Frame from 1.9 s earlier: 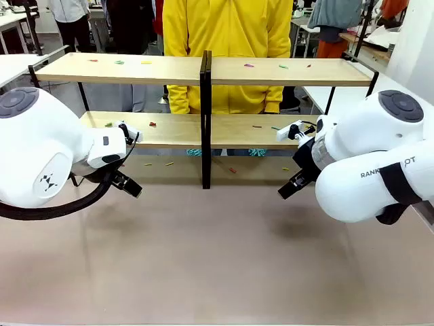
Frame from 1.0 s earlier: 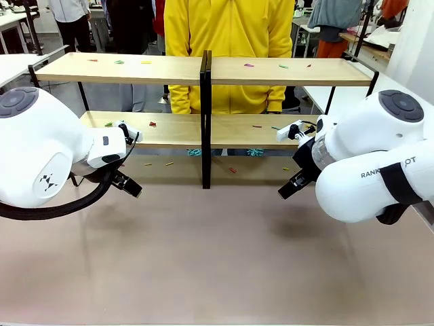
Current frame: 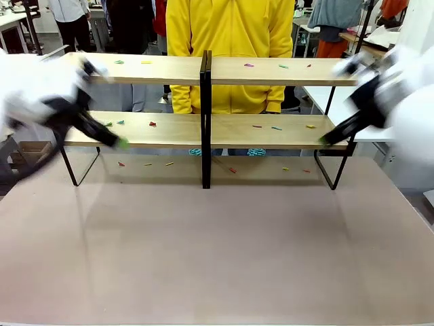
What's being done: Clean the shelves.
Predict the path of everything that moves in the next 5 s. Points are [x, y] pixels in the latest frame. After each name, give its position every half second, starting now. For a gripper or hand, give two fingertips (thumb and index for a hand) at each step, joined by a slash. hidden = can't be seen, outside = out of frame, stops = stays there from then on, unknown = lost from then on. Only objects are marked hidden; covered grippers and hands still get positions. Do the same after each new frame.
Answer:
turquoise microfiber duster: [256, 141] [255, 141] [243, 131] [222, 82] [217, 10] [241, 0] [256, 0] [273, 0] [277, 8] [279, 14] [281, 17]
hand on the right: [262, 134]/[267, 143] [262, 131]/[265, 140] [255, 114]/[253, 124] [239, 71]/[231, 79] [227, 3]/[218, 8] [243, 0]/[235, 3] [258, 0]/[250, 0] [270, 7]/[255, 16] [276, 14]/[256, 22] [280, 16]/[260, 23] [283, 17]/[263, 24]
robot's left gripper: [130, 153]/[110, 136] outside outside outside outside stops
robot's right gripper: [341, 132]/[316, 147] outside/[406, 86] [417, 72]/[386, 93] [417, 73]/[386, 93] [415, 73]/[384, 94] [410, 75]/[380, 96] [409, 75]/[376, 91] [411, 74]/[380, 81] [423, 59]/[390, 68] [423, 59]/[390, 68] [367, 45]/[348, 26]

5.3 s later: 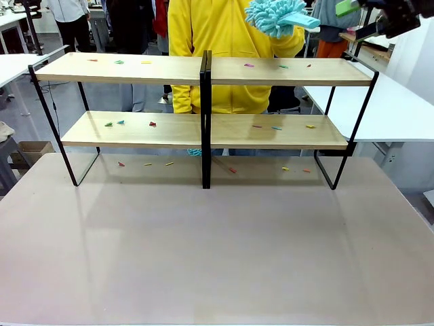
turquoise microfiber duster: [281, 16] [282, 16] [282, 16] [283, 15] hidden hidden hidden hidden hidden [424, 7] [410, 30]
turquoise microfiber duster: [195, 141] [195, 141] [195, 141] [195, 141] [200, 141] [205, 141] [199, 141] [186, 141] [207, 141] [231, 133] [216, 107]
hand on the left: [191, 137]/[186, 144] [191, 137]/[186, 144] [191, 137]/[186, 144] [191, 137]/[186, 144] [196, 137]/[191, 144] [201, 137]/[196, 144] [197, 141]/[192, 148] [186, 148]/[182, 155] [195, 149]/[190, 155] [220, 115]/[214, 122] [208, 82]/[202, 88]
hand on the right: [283, 17]/[263, 24] [283, 17]/[264, 24] [283, 17]/[264, 24] [284, 16]/[265, 24] [280, 66]/[270, 74] [275, 116]/[275, 124] [266, 143]/[271, 149] [255, 153]/[260, 156] [227, 147]/[221, 153] [233, 120]/[231, 130] [266, 142]/[268, 149]
robot's right gripper: [354, 40]/[336, 16] [317, 41]/[305, 3] [295, 38]/[283, 8] [292, 32]/[285, 16] [289, 29]/[287, 23] [348, 8]/[347, 2] outside outside outside outside outside

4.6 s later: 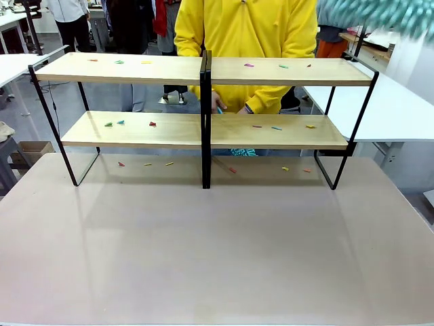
turquoise microfiber duster: [424, 7] [407, 35] [350, 38] [334, 35] hidden hidden [382, 22] [324, 42] [289, 54] [297, 57] [332, 56]
turquoise microfiber duster: [236, 134] [212, 101] [192, 64] [175, 35] [162, 38] [128, 34] [93, 34] [71, 41] [48, 51] [108, 41] [170, 68]
orange paper scrap: [93, 60] [93, 60] [93, 60] [93, 60] [93, 60] [90, 60] hidden hidden hidden hidden [60, 207]
green paper scrap: [119, 62] [119, 62] [119, 62] [119, 62] [119, 62] [104, 63] [76, 66] [56, 79] [82, 164] [89, 185] [89, 185]
yellow paper scrap: [146, 62] [146, 62] [146, 62] [146, 62] [141, 63] hidden hidden [52, 79] [71, 165] [74, 187] [74, 187]
hand on the left: [225, 107]/[218, 113] [203, 76]/[197, 81] [187, 38]/[179, 45] [175, 10]/[164, 16] [169, 15]/[158, 16] [140, 11]/[129, 11] [104, 9]/[93, 9] [82, 12]/[71, 12] [70, 16]/[58, 15] [103, 26]/[97, 31] [149, 70]/[145, 77]
hand on the right: [233, 117]/[232, 127] [274, 148]/[277, 155] [274, 143]/[277, 151] [274, 139]/[277, 147] [272, 139]/[276, 147] [271, 139]/[274, 147] [269, 139]/[273, 147] [268, 139]/[272, 147] [267, 139]/[270, 147] [263, 141]/[267, 149] [259, 145]/[262, 152]
robot's right gripper: outside outside [396, 52]/[394, 51] [342, 63]/[339, 61] outside outside outside [339, 60]/[335, 58] [299, 72]/[295, 70] [306, 79]/[302, 77] [351, 72]/[346, 71]

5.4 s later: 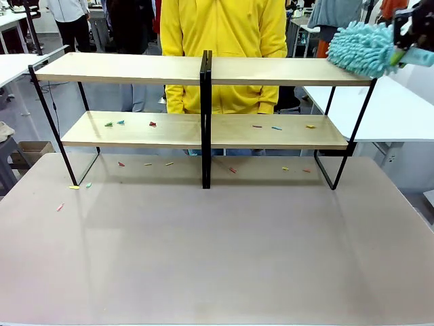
turquoise microfiber duster: [380, 52] [365, 26] hidden hidden hidden hidden [380, 31] [372, 45] [378, 47] [395, 36] [383, 20]
turquoise microfiber duster: [197, 138] [190, 133] [196, 134] [195, 123] [183, 95] [178, 86] [158, 91] [124, 92] [99, 101] [79, 112] [145, 100]
green paper scrap: [108, 124] [108, 124] [108, 124] [108, 124] [108, 124] [108, 124] [108, 124] [103, 127] [101, 151] [104, 188] [104, 188]
blue paper scrap: [121, 122] [121, 122] [121, 122] [121, 122] [121, 122] [121, 122] [121, 122] [109, 124] [99, 148] [98, 185] [98, 185]
red paper scrap: [153, 124] [153, 124] [153, 124] [153, 124] [153, 124] [153, 124] [140, 123] [115, 123] [102, 153] [98, 202] [98, 202]
hand on the left: [186, 141]/[180, 148] [182, 146]/[178, 153] [188, 126]/[183, 133] [188, 101]/[182, 107] [178, 69]/[171, 74] [175, 55]/[167, 58] [157, 57]/[148, 60] [119, 57]/[110, 60] [104, 66]/[96, 70] [106, 79]/[100, 84] [141, 77]/[134, 81]
hand on the right: [254, 149]/[258, 155] [261, 150]/[265, 156] [262, 143]/[266, 150] [264, 138]/[268, 146] [267, 136]/[271, 144] [269, 134]/[272, 142] [267, 135]/[271, 143] [266, 137]/[269, 145] [264, 137]/[267, 145] [262, 136]/[265, 144] [260, 136]/[264, 144]
robot's right gripper: [400, 63]/[395, 61] [379, 40]/[375, 38] [386, 31]/[383, 27] outside outside outside [424, 26]/[421, 24] [388, 67]/[384, 66] [406, 59]/[401, 59] [415, 49]/[409, 48] [410, 24]/[407, 21]

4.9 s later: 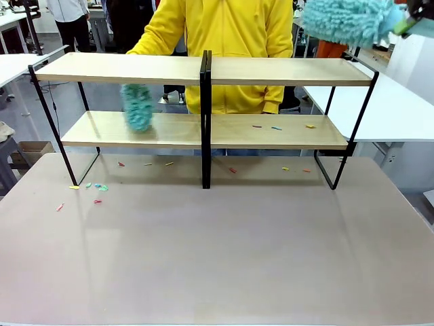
turquoise microfiber duster: [383, 20] hidden hidden hidden hidden hidden hidden [414, 145] [393, 155] [350, 136] [331, 134]
turquoise microfiber duster: [137, 98] [175, 106] [186, 136] [188, 137] [190, 138] [185, 111] [184, 112] [183, 136] [151, 135] [127, 140] [104, 148]
yellow paper scrap: [148, 164] [148, 164] [148, 164] [148, 164] [148, 164] [148, 164] [148, 164] [146, 164] [136, 165] [111, 167] [73, 174]
yellow paper scrap: [170, 164] [170, 164] [170, 164] [170, 164] [170, 164] [170, 164] [170, 164] [165, 164] [147, 166] hidden hidden
hand on the left: [138, 73]/[130, 77] [152, 93]/[149, 101] [181, 127]/[174, 134] [183, 127]/[176, 134] [184, 128]/[178, 134] [178, 85]/[171, 89] [180, 80]/[173, 84] [184, 106]/[177, 109] [157, 105]/[150, 108] [136, 109]/[128, 113] [130, 113]/[119, 117]
robot's right gripper: [402, 34]/[398, 32] outside outside outside outside outside outside outside outside [386, 149]/[383, 148] [349, 148]/[346, 147]

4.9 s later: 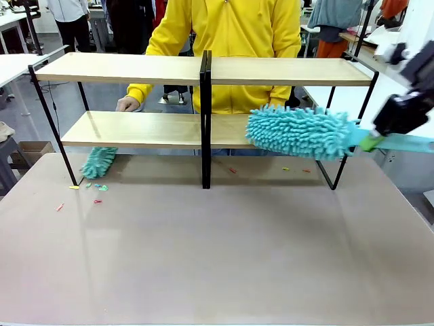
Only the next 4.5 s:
turquoise microfiber duster: [342, 136] [302, 131] [285, 132] [318, 130] [347, 127] [311, 124] [336, 115] hidden hidden hidden
turquoise microfiber duster: [104, 147] [102, 151] [102, 150] [148, 142] [185, 139] [186, 139] [187, 135] hidden hidden [215, 96]
yellow paper scrap: [81, 170] [58, 182] stops
hand on the left: [128, 112]/[118, 115] [133, 117]/[123, 120] [136, 117]/[125, 120] [159, 117]/[149, 121] [180, 127]/[172, 133] [182, 141]/[178, 149] [178, 147]/[173, 154] [182, 148]/[176, 155] [190, 116]/[184, 123] [198, 85]/[192, 91]
hand on the right: [264, 134]/[268, 143] [264, 134]/[268, 143] [264, 134]/[267, 143] [262, 135]/[266, 143] [260, 137]/[264, 145] [259, 144]/[262, 151] [260, 151]/[265, 156] [257, 151]/[262, 156] [263, 144]/[268, 150] [269, 137]/[273, 144]
robot's right gripper: [365, 149]/[362, 148] [310, 141]/[307, 140] [300, 152]/[296, 151] [333, 151]/[328, 150] [364, 140]/[358, 139] [323, 146]/[319, 145] [392, 141]/[394, 138] outside outside outside

